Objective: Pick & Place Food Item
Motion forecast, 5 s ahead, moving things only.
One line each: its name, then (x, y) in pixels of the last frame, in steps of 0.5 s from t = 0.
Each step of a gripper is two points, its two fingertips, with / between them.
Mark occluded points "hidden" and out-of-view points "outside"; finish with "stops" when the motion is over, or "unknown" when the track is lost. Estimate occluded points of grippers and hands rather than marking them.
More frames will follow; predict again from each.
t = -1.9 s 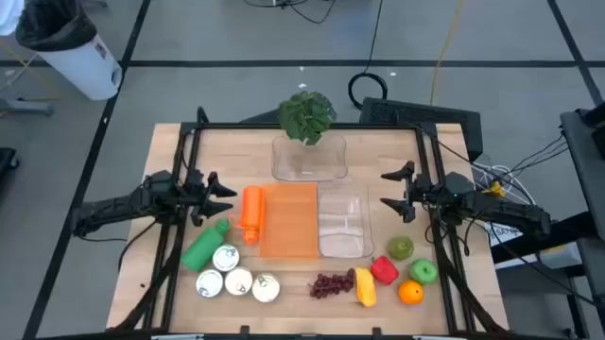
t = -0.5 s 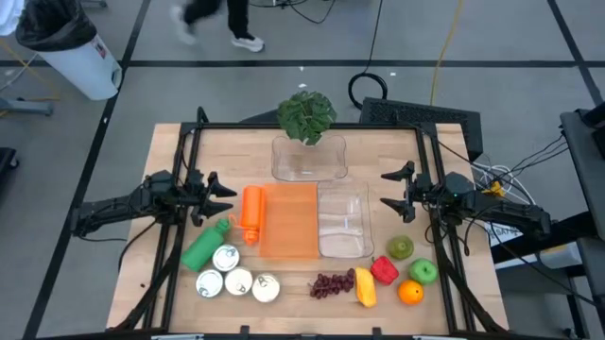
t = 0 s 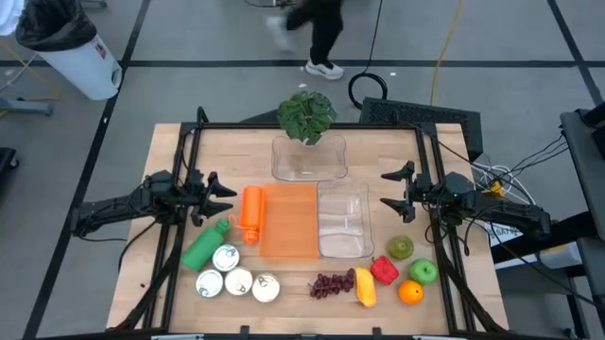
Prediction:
robot's right gripper: (376, 202)/(377, 181) (376, 202)/(377, 181) (376, 202)/(377, 181) (376, 202)/(377, 181) (376, 202)/(377, 181) (376, 202)/(377, 181) (387, 191)/(382, 175) (395, 185)/(388, 169) (382, 199)/(378, 181) (396, 228)/(400, 207) (398, 255)/(402, 232)

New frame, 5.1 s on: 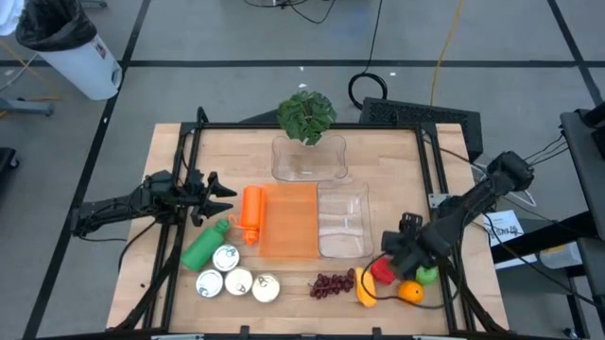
olive green pear: hidden hidden hidden hidden (386, 218) (350, 206) hidden hidden hidden (333, 203) (332, 205)
robot's right gripper: (398, 256)/(401, 233) (400, 252)/(404, 230) (401, 248)/(405, 231) (405, 243)/(409, 224) (392, 230)/(396, 210) (349, 216)/(353, 195) (331, 207)/(332, 188) (324, 179)/(326, 160) (332, 184)/(334, 166) (329, 206)/(329, 188) (332, 211)/(332, 192)

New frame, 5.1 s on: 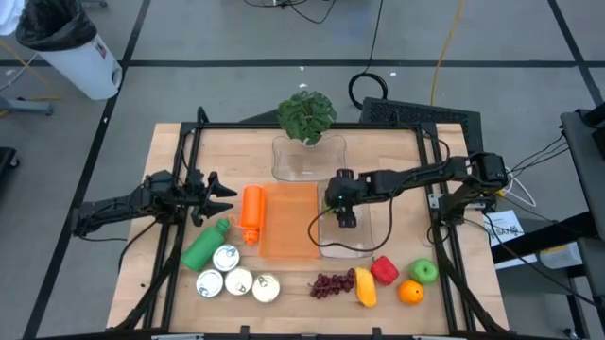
bright green apple: (423, 271) (423, 271) (423, 271) (423, 271) hidden hidden hidden (407, 254) (371, 217) (355, 205) (353, 206)
robot's right gripper: (333, 211)/(332, 192) (331, 210)/(330, 189) (387, 227)/(397, 207) (417, 267)/(432, 250) (419, 267)/(434, 252) (423, 276)/(439, 262) (421, 276)/(436, 266) (394, 256)/(403, 246) (359, 222)/(360, 207) (343, 203)/(349, 186) (346, 209)/(352, 192)

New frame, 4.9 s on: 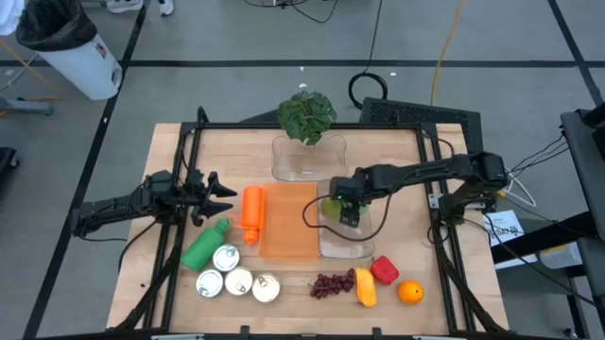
bright green apple: (354, 206) (353, 206) (353, 206) (353, 206) (346, 231) (347, 240) stops
orange fruit: (410, 292) (410, 292) (410, 292) (410, 292) (410, 292) (410, 292) (410, 292) (410, 292) (410, 292) (398, 276) (378, 249)
robot's right gripper: (346, 210)/(351, 193) (344, 212)/(350, 193) (342, 211)/(348, 191) (346, 207)/(353, 187) (349, 233)/(355, 212) (373, 265)/(377, 244) (415, 288)/(422, 266) (413, 297)/(420, 274) (407, 301)/(413, 280) (409, 299)/(413, 280) (385, 269)/(385, 249)

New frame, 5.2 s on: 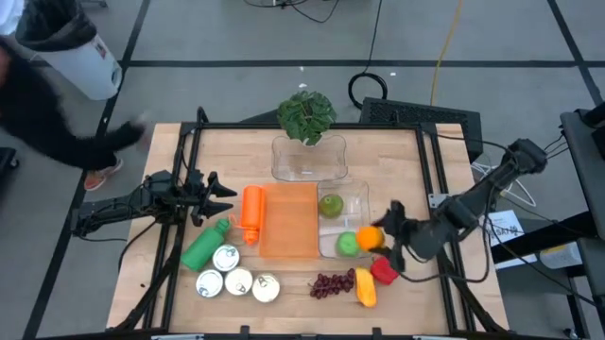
orange fruit: (370, 238) (349, 217) (341, 228) (362, 259) (373, 240) (353, 222) (332, 204) (339, 204) (346, 205) (352, 205) (351, 207)
robot's right gripper: (369, 250)/(370, 229) (346, 221)/(349, 198) (344, 239)/(336, 219) (371, 267)/(351, 250) (384, 249)/(365, 228) (389, 226)/(375, 202) (330, 213)/(331, 193) (343, 210)/(348, 194) (349, 213)/(354, 197) (345, 214)/(351, 197) (345, 215)/(349, 196)

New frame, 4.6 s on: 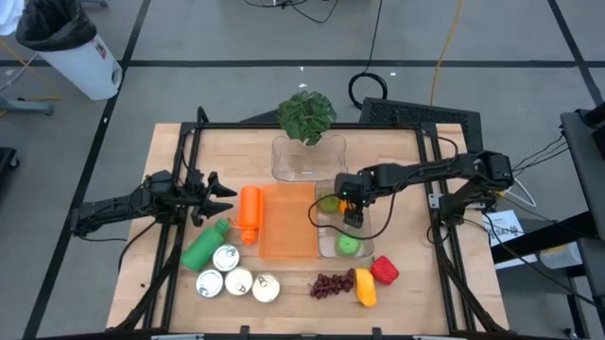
red bell pepper: (384, 270) (384, 270) (384, 270) (384, 270) (384, 270) (384, 270) (384, 270) (389, 267) (395, 253) (391, 235) (375, 225)
robot's right gripper: (346, 214)/(351, 198) (345, 215)/(349, 196) (345, 214)/(349, 194) (361, 216)/(368, 197) (378, 247)/(385, 227) (386, 276)/(395, 257) (382, 278)/(391, 257) (387, 280)/(394, 261) (397, 263)/(404, 246) (393, 238)/(400, 221) (383, 217)/(392, 199)

